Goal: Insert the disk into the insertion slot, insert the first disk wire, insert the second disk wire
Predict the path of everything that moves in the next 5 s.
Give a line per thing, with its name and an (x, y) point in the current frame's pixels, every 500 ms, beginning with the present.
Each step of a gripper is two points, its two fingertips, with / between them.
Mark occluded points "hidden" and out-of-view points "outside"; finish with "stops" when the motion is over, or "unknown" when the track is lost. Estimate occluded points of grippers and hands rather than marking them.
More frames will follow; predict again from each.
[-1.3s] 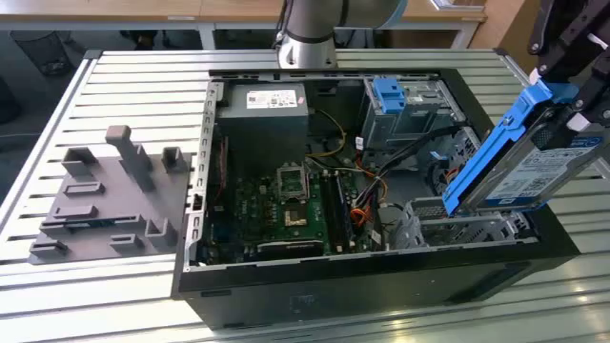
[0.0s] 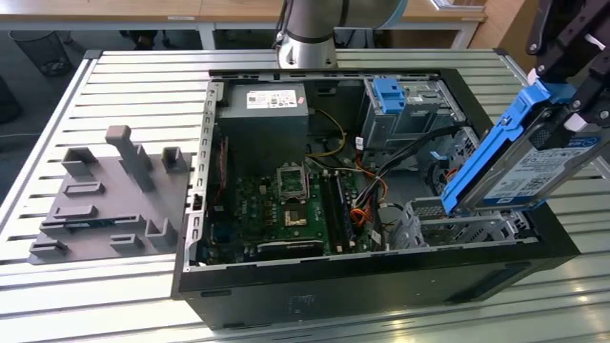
hard disk in blue caddy: (534, 152) (530, 153) (527, 153) (523, 154) (516, 156) (512, 157) (509, 158) (507, 159) (504, 160) (502, 161) (499, 162)
gripper: (523, 118)/(542, 141) (518, 116)/(536, 139) (516, 119)/(532, 142) (510, 122)/(527, 145) (502, 125)/(518, 148) (496, 128)/(511, 151) (493, 130)/(507, 152) (489, 131)/(503, 153) (487, 132)/(500, 154) (483, 133)/(497, 154) (481, 134)/(494, 155)

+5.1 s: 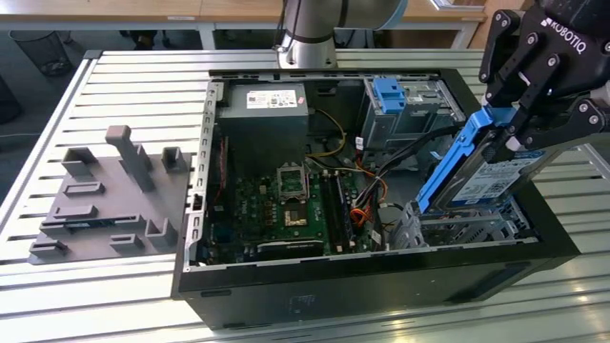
hard disk in blue caddy: (498, 162) (497, 164) (495, 165) (494, 167) (492, 168) (490, 170) (488, 172) (486, 175) (483, 178) (480, 181) (478, 183)
gripper: (480, 134)/(493, 156) (479, 136)/(492, 158) (477, 139)/(490, 160) (476, 140)/(489, 162) (476, 142)/(488, 163) (475, 144)/(486, 165) (473, 146)/(484, 167) (471, 149)/(482, 170) (469, 152)/(480, 173) (466, 156)/(477, 176) (465, 158)/(475, 179)

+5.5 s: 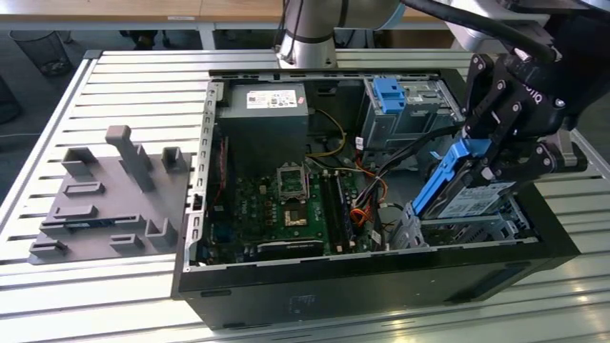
hard disk in blue caddy: (476, 186) (474, 188) (471, 190) (469, 192) (468, 194) (466, 197) (464, 199) (462, 202) (460, 204) (458, 207) (457, 209)
gripper: (463, 161)/(473, 181) (462, 163)/(472, 184) (460, 165)/(470, 186) (459, 168)/(468, 188) (457, 170)/(467, 190) (455, 173)/(465, 193) (453, 175)/(463, 196) (452, 178)/(461, 198) (450, 181)/(459, 201) (448, 183)/(457, 203) (447, 186)/(455, 206)

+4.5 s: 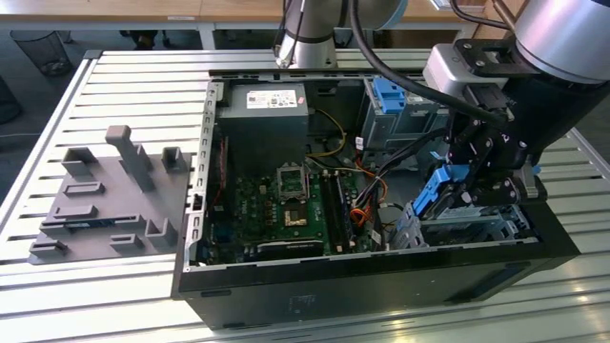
hard disk in blue caddy: (458, 207) (457, 209) (456, 210) (454, 212) (453, 213) (452, 215) (451, 215) (451, 215) (447, 219) (443, 224) (439, 229)
gripper: (448, 183)/(457, 203) (447, 186)/(455, 206) (445, 188)/(454, 208) (444, 190)/(452, 209) (443, 191)/(451, 211) (442, 193)/(450, 212) (441, 194)/(449, 215) (440, 192)/(450, 217) (440, 189)/(450, 214) (440, 187)/(450, 212) (441, 190)/(449, 209)

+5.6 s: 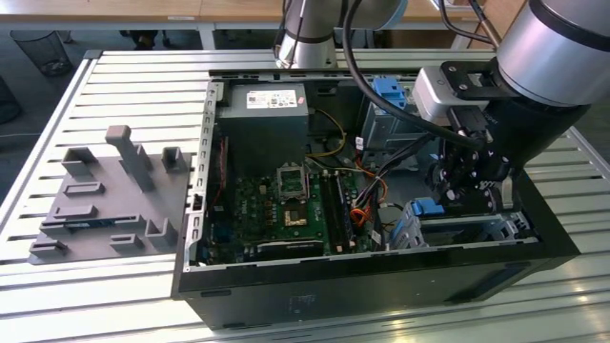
gripper: (442, 199)/(443, 200) (442, 199)/(443, 199) (442, 198)/(442, 198) (442, 197)/(442, 198) (443, 197)/(444, 198) (446, 197)/(446, 198) (449, 197)/(449, 197) (452, 197)/(452, 197) (455, 196)/(456, 197) stops

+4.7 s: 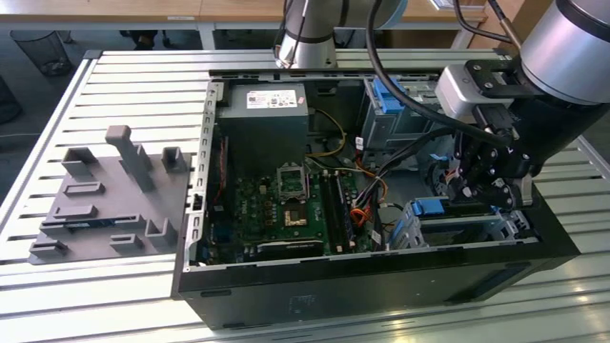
gripper: (458, 196)/(458, 197) (460, 193)/(460, 194) (462, 190)/(462, 190) (463, 190)/(463, 190) (468, 189)/(469, 189) (469, 189)/(469, 189) (469, 188)/(469, 189) (468, 187)/(468, 187) stops

